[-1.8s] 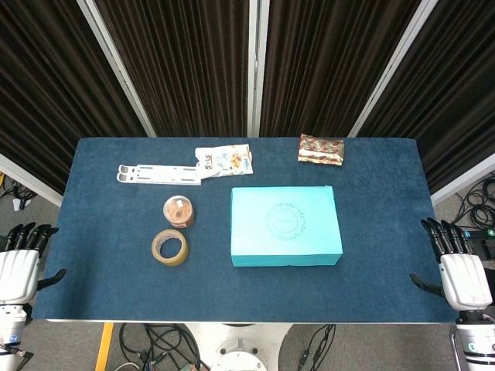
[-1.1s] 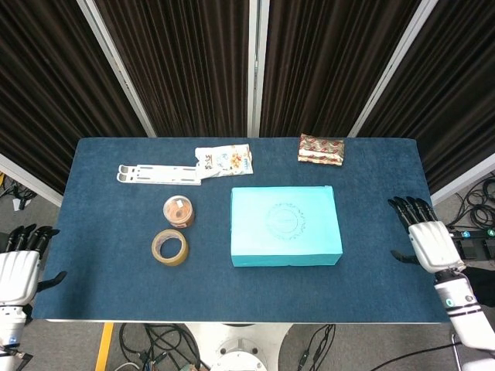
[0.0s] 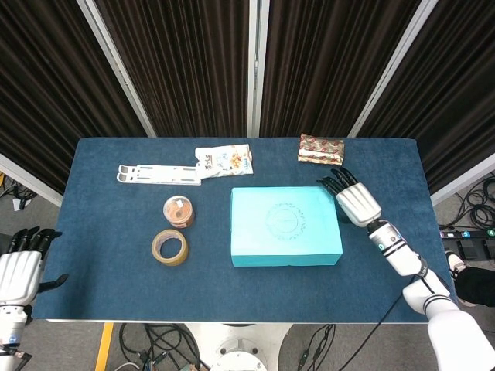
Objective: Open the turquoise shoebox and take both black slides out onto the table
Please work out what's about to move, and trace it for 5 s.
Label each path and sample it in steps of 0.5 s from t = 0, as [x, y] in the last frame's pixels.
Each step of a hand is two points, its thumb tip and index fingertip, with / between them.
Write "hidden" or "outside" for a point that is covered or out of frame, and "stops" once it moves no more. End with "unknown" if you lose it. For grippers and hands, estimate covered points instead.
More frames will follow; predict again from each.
turquoise shoebox: [285, 226] [280, 227] [282, 220] [284, 216] [283, 206] [283, 200] [283, 194] [280, 186] stops
right robot hand: [335, 216]/[317, 181] [332, 217]/[315, 189] [337, 215]/[321, 186] [340, 209]/[328, 179] [335, 197]/[330, 171] [323, 185]/[330, 163] [312, 172]/[329, 155] [312, 166]/[331, 146] [330, 186]/[344, 149] [335, 208]/[339, 161] [300, 214]/[295, 173]

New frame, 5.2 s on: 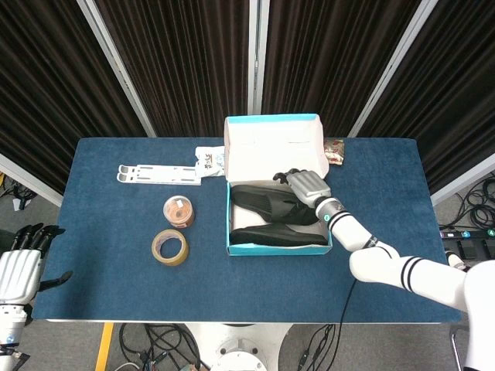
turquoise shoebox: [278, 187] [272, 187] [268, 191] [270, 192] [270, 192] [269, 193] [267, 195] [264, 199] [261, 204] stops
black slide sandal: [277, 205] [272, 205] [271, 209] [271, 211] [271, 212] [271, 214] [270, 219] [270, 222] [269, 221] [271, 212] [299, 189]
black slide sandal: [278, 237] [276, 236] [275, 241] [277, 243] [277, 243] [277, 244] [277, 247] [281, 251] stops
right robot hand: [283, 214]/[274, 178] [266, 218]/[254, 183] [268, 223]/[254, 188] [269, 226]/[252, 187] [268, 227]/[252, 190] [269, 229]/[253, 190] [266, 233]/[250, 201] [265, 235]/[249, 209] [265, 233]/[251, 208] [273, 220]/[260, 192] [306, 192]/[299, 167]

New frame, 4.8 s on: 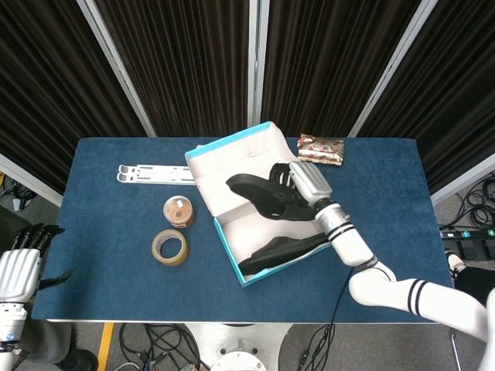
turquoise shoebox: [259, 202] [259, 202] [259, 202] [253, 205] [253, 205] [253, 205] [253, 205] [249, 201] [242, 195] [241, 193] [244, 189]
black slide sandal: [276, 199] [333, 175] [346, 189] [325, 194] stops
black slide sandal: [282, 253] [282, 253] [282, 253] [277, 254] [277, 254] [277, 254] [277, 254] [269, 251] [254, 244] [250, 240] [247, 233]
right robot hand: [282, 202]/[271, 176] [342, 177]/[340, 153] [353, 183]/[355, 167] [329, 187]/[330, 170] [329, 190]/[334, 143] [295, 240]/[275, 199] [286, 245]/[265, 219] [273, 248]/[254, 231] [261, 245]/[244, 231] [259, 241]/[242, 227] [259, 236]/[242, 219]

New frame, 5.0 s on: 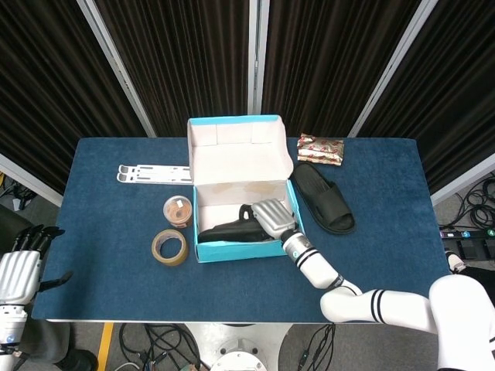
turquoise shoebox: [244, 189] [248, 187] [256, 184] [257, 179] [263, 176] [270, 177] [267, 180] stops
black slide sandal: [324, 198] [324, 198] [325, 198] [326, 198] [331, 198] [336, 198] stops
black slide sandal: [246, 232] [247, 231] [253, 226] [256, 217] [265, 207] [277, 202] [272, 187] [301, 176] [328, 200] [318, 247] [301, 257]
right robot hand: [259, 235]/[241, 218] [262, 233]/[245, 216] [268, 230]/[253, 211] [269, 221]/[253, 203] [275, 214]/[262, 194] [279, 209]/[273, 188] [281, 198]/[271, 173] [310, 189]/[299, 162] [335, 212]/[324, 187] [327, 261]/[313, 237] [309, 272]/[294, 250]

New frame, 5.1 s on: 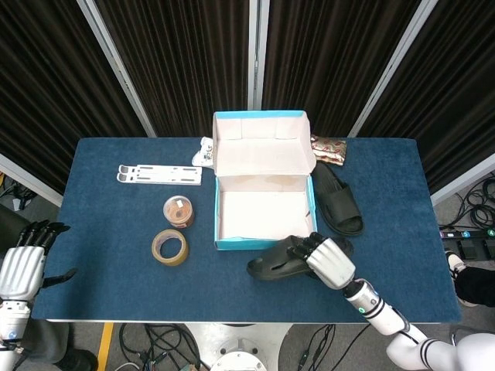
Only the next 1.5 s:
black slide sandal: [299, 257] [290, 262] [294, 269] [296, 273]
right robot hand: [306, 273]/[291, 251] [297, 276]/[271, 247] [333, 269]/[316, 230] [354, 265]/[343, 220]

